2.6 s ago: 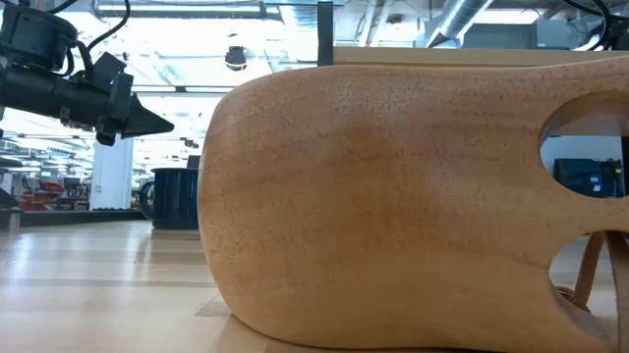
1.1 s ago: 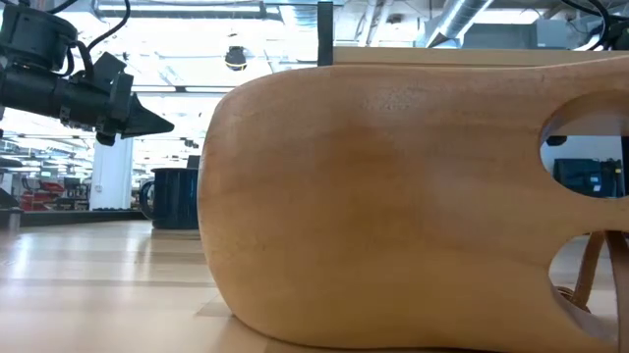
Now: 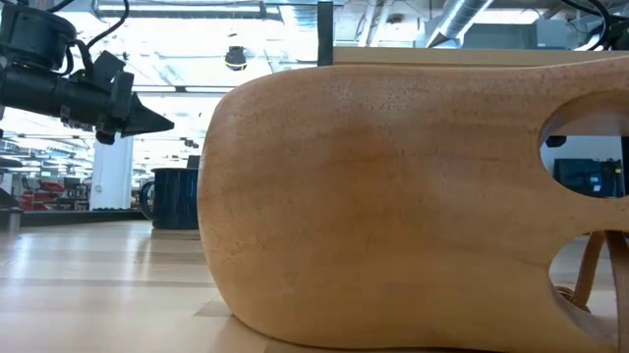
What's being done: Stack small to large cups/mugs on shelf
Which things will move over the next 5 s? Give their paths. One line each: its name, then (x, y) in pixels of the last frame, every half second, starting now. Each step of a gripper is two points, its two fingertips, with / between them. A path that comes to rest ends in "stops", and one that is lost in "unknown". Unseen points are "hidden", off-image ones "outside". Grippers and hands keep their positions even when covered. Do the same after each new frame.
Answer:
robot's right gripper: (493, 121)/(496, 125) (493, 120)/(496, 125) (493, 120)/(496, 125) (500, 62)/(502, 67) (517, 17)/(515, 25) outside outside outside outside outside outside

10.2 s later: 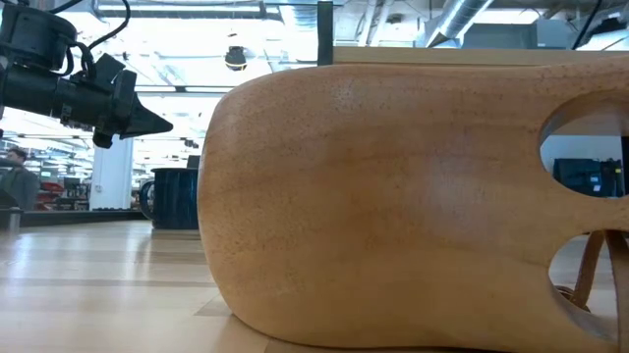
robot's right gripper: outside outside outside outside/(298, 46) (281, 21)/(289, 73) (305, 30)/(311, 81) (407, 28)/(377, 82) outside/(381, 38) outside/(511, 6) outside outside

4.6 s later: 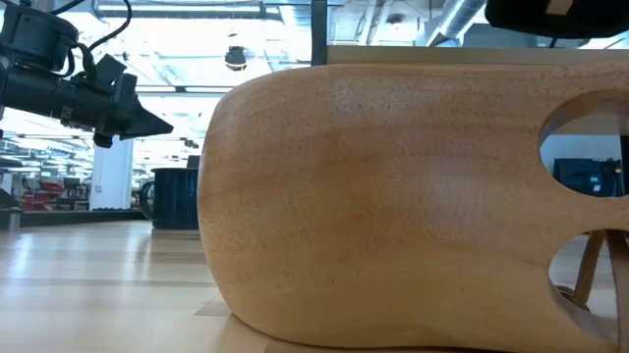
wooden cup with leather strap: (418, 204) (418, 204) (418, 204) (418, 204) (418, 203) (419, 187) (419, 172) (419, 127) (447, 2) hidden hidden
robot's right gripper: outside outside outside (597, 6)/(577, 145) (592, 90)/(576, 196) (600, 219)/(579, 279) (626, 246)/(610, 272) (596, 166)/(578, 200) outside/(558, 4) outside outside

